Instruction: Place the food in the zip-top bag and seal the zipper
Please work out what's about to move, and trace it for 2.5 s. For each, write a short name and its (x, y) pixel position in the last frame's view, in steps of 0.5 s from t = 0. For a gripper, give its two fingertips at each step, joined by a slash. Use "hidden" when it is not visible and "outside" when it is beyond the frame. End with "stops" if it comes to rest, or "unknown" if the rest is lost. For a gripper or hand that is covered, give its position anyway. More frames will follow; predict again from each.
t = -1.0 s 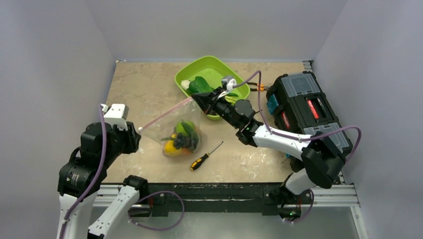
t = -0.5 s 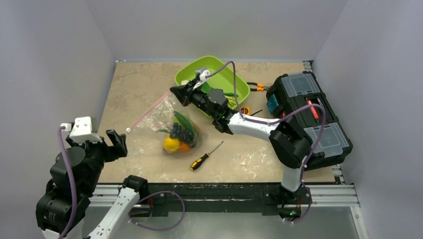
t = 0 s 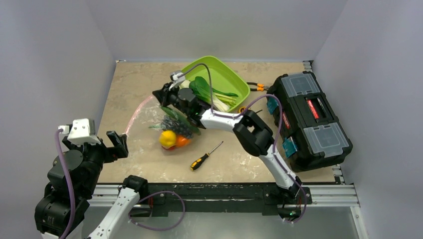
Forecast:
robot's left gripper: (100, 137)/(125, 134) (103, 137)/(127, 135) (108, 133)/(131, 132) (118, 119)/(140, 119) (108, 109)/(131, 108) (111, 102)/(133, 100)
robot's right gripper: (152, 93)/(152, 93) (143, 103)/(146, 102) (148, 93)/(163, 85) (224, 95)/(245, 88) (300, 86)/(324, 89) (296, 88)/(320, 93)

